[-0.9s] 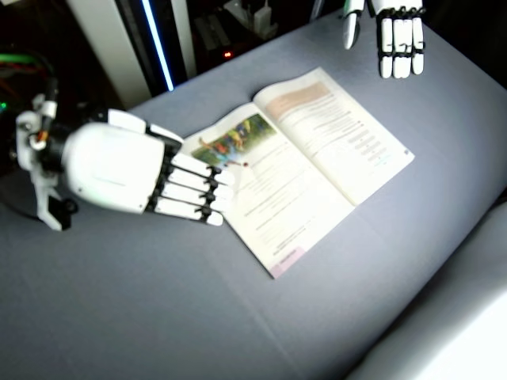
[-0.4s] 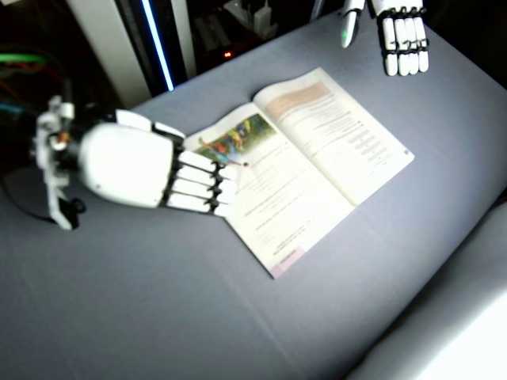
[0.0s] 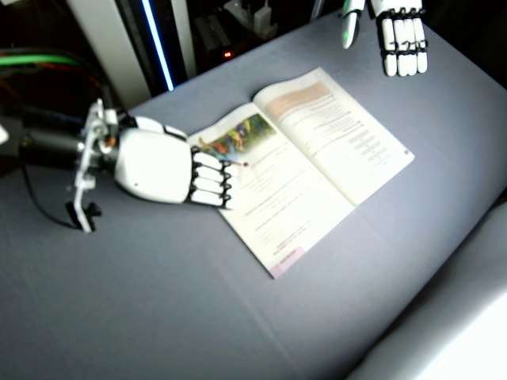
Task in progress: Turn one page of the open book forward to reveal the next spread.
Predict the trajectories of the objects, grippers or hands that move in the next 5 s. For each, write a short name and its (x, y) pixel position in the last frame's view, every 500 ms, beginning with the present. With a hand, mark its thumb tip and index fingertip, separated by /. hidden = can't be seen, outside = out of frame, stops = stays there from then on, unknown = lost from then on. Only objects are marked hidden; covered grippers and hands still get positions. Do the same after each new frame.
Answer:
illustrated book page: (262, 184) (267, 180) (287, 165) (330, 145) (324, 139) (316, 140) (305, 147) (290, 163) (267, 181) (262, 184) (262, 184)
left robot hand: (195, 145)/(237, 170) (200, 148)/(238, 169) (238, 127)/(282, 142) (287, 107)/(322, 119) (323, 41)/(347, 44) (329, 21)/(353, 23) (326, 8)/(354, 10) (308, 5)/(346, 8) (238, 70)/(291, 89) (203, 131)/(249, 157) (199, 149)/(239, 180)
right robot hand: (346, 47)/(391, 75) (345, 47)/(390, 75) (347, 46)/(391, 74) (346, 38)/(403, 66) (371, 15)/(443, 32) (371, 18)/(439, 37) (370, 21)/(435, 42) (365, 23)/(428, 45) stops

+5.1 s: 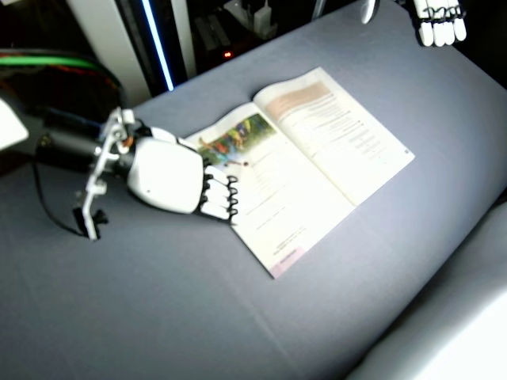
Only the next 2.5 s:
illustrated book page: (262, 184) (266, 180) (300, 159) (334, 137) (346, 132) (330, 135)
left robot hand: (200, 150)/(238, 182) (204, 152)/(242, 180) (252, 127)/(286, 147) (299, 101)/(330, 113) (333, 67)/(356, 71) (353, 8)/(379, 4)
right robot hand: (365, 22)/(427, 45) (361, 24)/(421, 49) (364, 24)/(425, 47) (367, 24)/(429, 46) (387, 10)/(461, 25) (394, 7)/(471, 20)

